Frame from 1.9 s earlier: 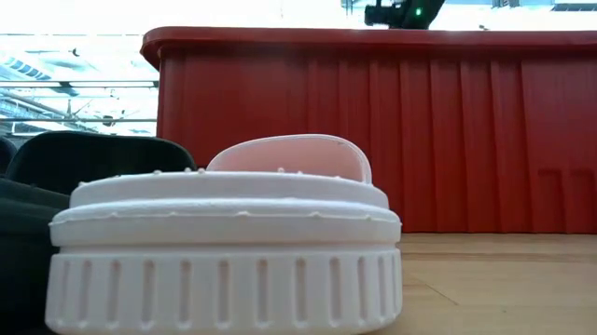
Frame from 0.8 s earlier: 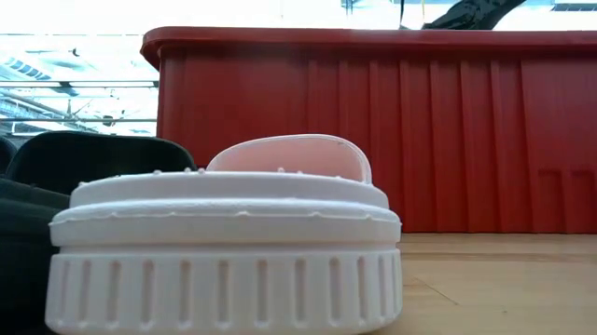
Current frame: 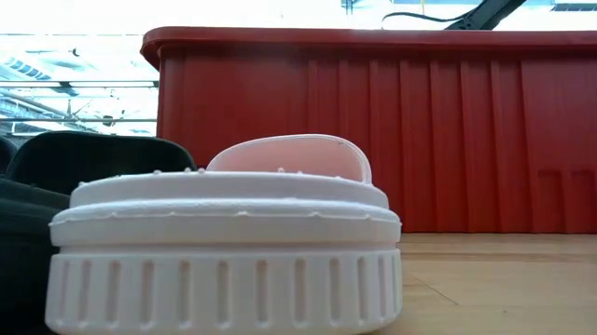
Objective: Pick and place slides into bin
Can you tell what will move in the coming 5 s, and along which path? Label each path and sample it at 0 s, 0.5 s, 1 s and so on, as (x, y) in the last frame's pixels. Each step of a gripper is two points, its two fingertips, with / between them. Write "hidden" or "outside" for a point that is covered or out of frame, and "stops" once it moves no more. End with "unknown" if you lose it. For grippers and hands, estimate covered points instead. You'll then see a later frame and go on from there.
right gripper: (401, 144)/(422, 144) (401, 144)/(424, 144) (398, 115)/(422, 115) (392, 79)/(414, 80) (382, 48)/(401, 51) outside outside outside outside outside outside

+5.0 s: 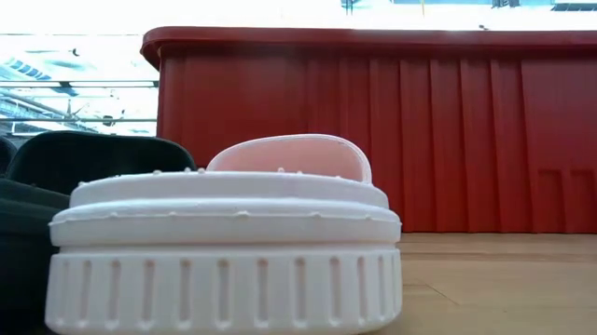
pink slide sandal: (225, 242) (225, 242) (225, 242) (225, 242) (225, 242) (226, 242) (261, 223) (283, 159) (331, 107) (309, 36) hidden
right gripper: outside outside (308, 58)/(302, 47) (316, 86)/(309, 77) (326, 122)/(318, 114) (309, 165)/(301, 158) (303, 166)/(297, 161) (310, 129)/(304, 124) outside outside outside

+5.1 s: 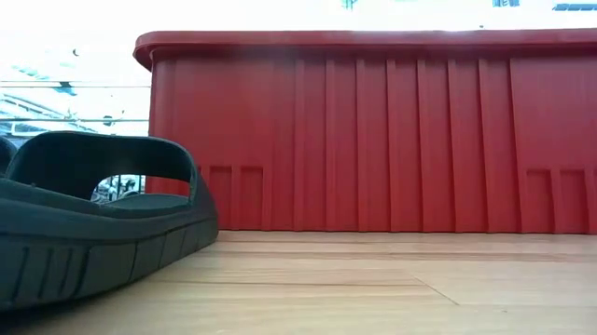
pink slide sandal: hidden hidden hidden hidden (397, 37) (416, 74) hidden hidden hidden hidden hidden
right gripper: outside outside outside outside (405, 34)/(411, 34) (422, 74)/(429, 74) (429, 107)/(438, 107) (424, 126)/(434, 126) (422, 128)/(433, 128) (417, 134)/(433, 134) (412, 140)/(435, 140)

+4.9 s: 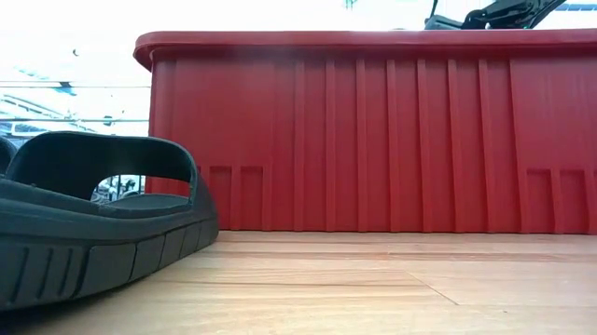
right gripper: (412, 140)/(435, 140) (412, 140)/(435, 140) (399, 89)/(420, 91) (386, 39)/(405, 42) (378, 8)/(396, 13) outside outside outside outside outside outside

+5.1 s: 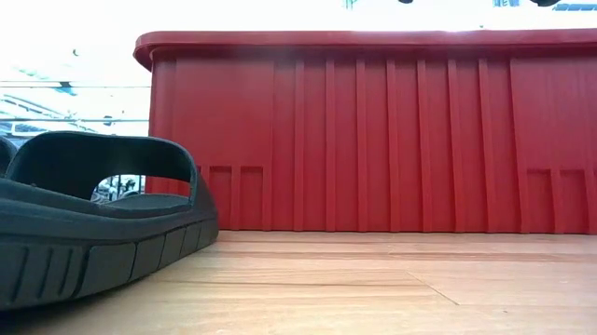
black slide sandal: (4, 191) (4, 191) (5, 192) (8, 194) (11, 195) (13, 186) (26, 126) (39, 82) hidden hidden hidden
black slide sandal: (95, 218) (95, 218) (96, 218) (97, 218) (99, 218) (99, 218) (108, 220) stops
left gripper: outside outside outside outside (7, 186)/(26, 186) (4, 170)/(21, 170) (2, 45)/(17, 45) outside outside outside outside

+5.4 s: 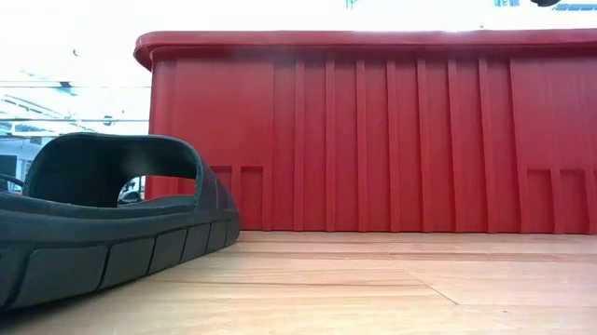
black slide sandal: hidden (269, 2) (271, 19) (294, 54) hidden hidden hidden hidden hidden hidden hidden
left gripper: outside outside outside (286, 61)/(296, 61) (302, 79)/(311, 79) (322, 102)/(332, 102) (334, 126)/(343, 126) (335, 141)/(346, 141) (333, 149)/(348, 149) (330, 149)/(350, 149) (327, 149)/(352, 149)

